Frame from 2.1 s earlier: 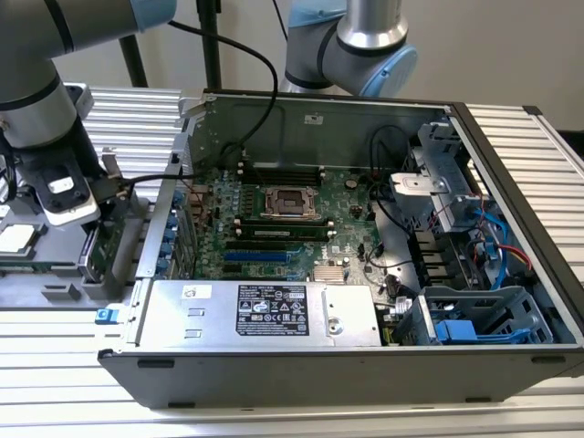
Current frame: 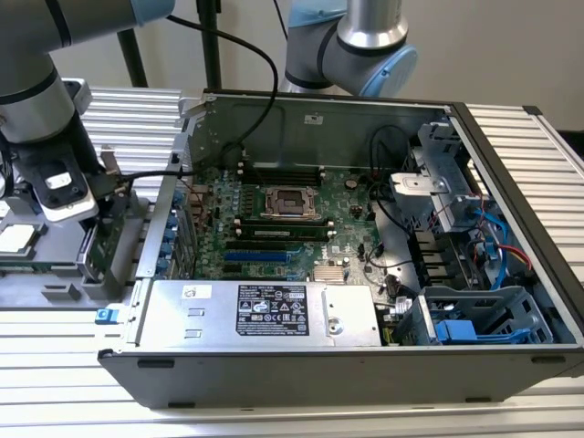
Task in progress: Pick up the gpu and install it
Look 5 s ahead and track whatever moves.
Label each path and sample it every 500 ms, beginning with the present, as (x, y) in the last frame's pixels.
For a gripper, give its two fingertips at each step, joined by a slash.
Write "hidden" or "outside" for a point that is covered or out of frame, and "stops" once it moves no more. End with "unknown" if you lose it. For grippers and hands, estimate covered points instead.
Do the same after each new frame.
green graphics card: (103, 235) (103, 234) (102, 233) (101, 232) (101, 230) (100, 228) (99, 227) stops
black two-finger gripper: (95, 233)/(106, 233) (94, 231)/(105, 231) (94, 230)/(105, 230) (93, 229)/(104, 229) (92, 227)/(103, 227) (91, 226)/(103, 226) (90, 224)/(102, 224) stops

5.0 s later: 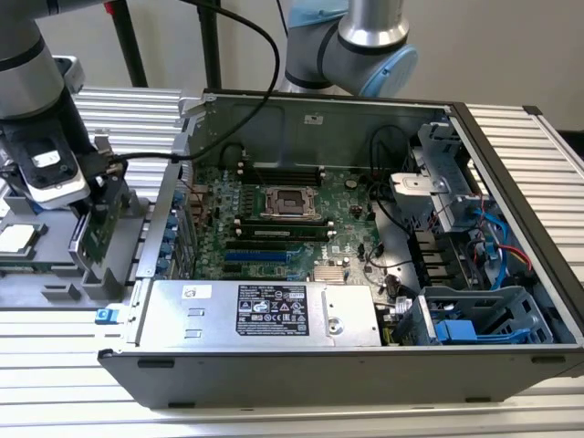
green graphics card: (98, 224) (96, 221) (95, 218) (94, 216) (93, 213) (91, 210) (90, 208) (89, 205) (87, 202) (86, 199) (85, 196)
black two-finger gripper: (89, 221)/(100, 221) (87, 218)/(99, 218) (86, 216)/(98, 216) (85, 213)/(97, 213) (84, 210)/(96, 210) (82, 208)/(94, 208) (81, 205)/(93, 205) (80, 202)/(91, 202) (78, 199)/(90, 199) (76, 196)/(89, 196) (75, 193)/(88, 193)

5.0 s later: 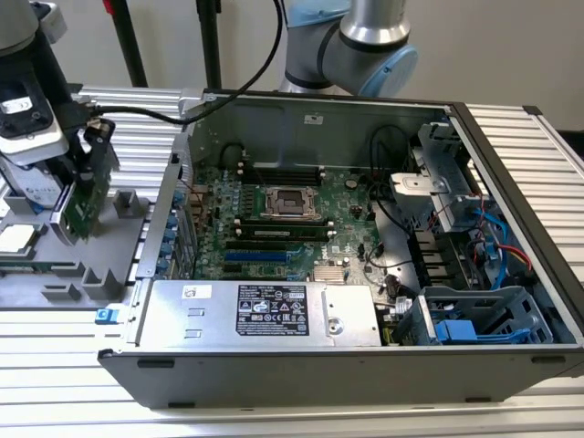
green graphics card: (85, 196) (84, 194) (82, 191) (80, 188) (79, 185) (77, 182) (76, 179) (74, 175) (73, 172) (72, 169) (70, 165)
black two-finger gripper: (75, 193)/(88, 193) (74, 191)/(86, 191) (72, 188)/(85, 188) (70, 185)/(83, 185) (69, 182)/(82, 182) (67, 179)/(81, 179) (66, 176)/(80, 176) (64, 172)/(78, 172) (62, 169)/(76, 169) (61, 166)/(74, 166) (59, 163)/(73, 163)

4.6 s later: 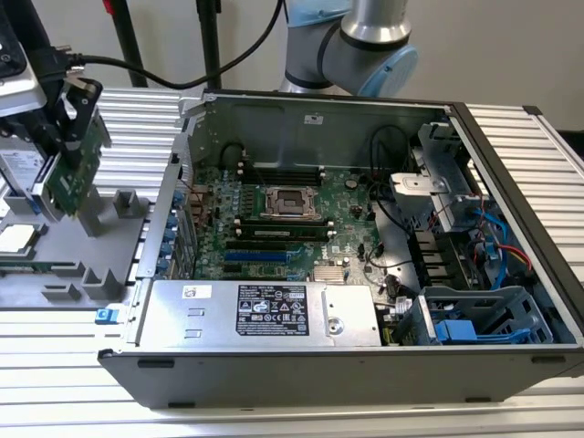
green graphics card: (71, 168) (70, 165) (68, 161) (66, 158) (65, 154) (63, 150) (61, 147) (60, 143) (58, 139) (57, 136) (55, 133)
black two-finger gripper: (60, 165)/(74, 165) (59, 162)/(72, 162) (57, 159)/(71, 159) (55, 155)/(69, 155) (54, 152)/(68, 152) (52, 148)/(66, 148) (50, 145)/(65, 145) (48, 141)/(63, 141) (46, 137)/(61, 137) (45, 134)/(60, 134) (44, 131)/(58, 131)

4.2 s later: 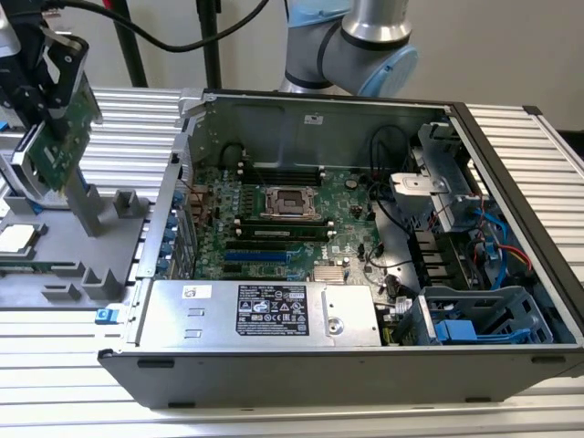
green graphics card: (57, 138) (56, 135) (55, 132) (54, 129) (52, 126) (50, 122) (50, 121) (52, 121) (56, 122) (64, 125) (68, 126)
black two-finger gripper: (46, 136)/(60, 136) (44, 133)/(59, 133) (43, 130)/(58, 130) (42, 127)/(57, 127) (40, 124)/(56, 124) (38, 120)/(54, 120) (37, 118)/(53, 118) (39, 118)/(55, 118) (44, 118)/(59, 118) (52, 119)/(68, 119) (57, 120)/(73, 120)

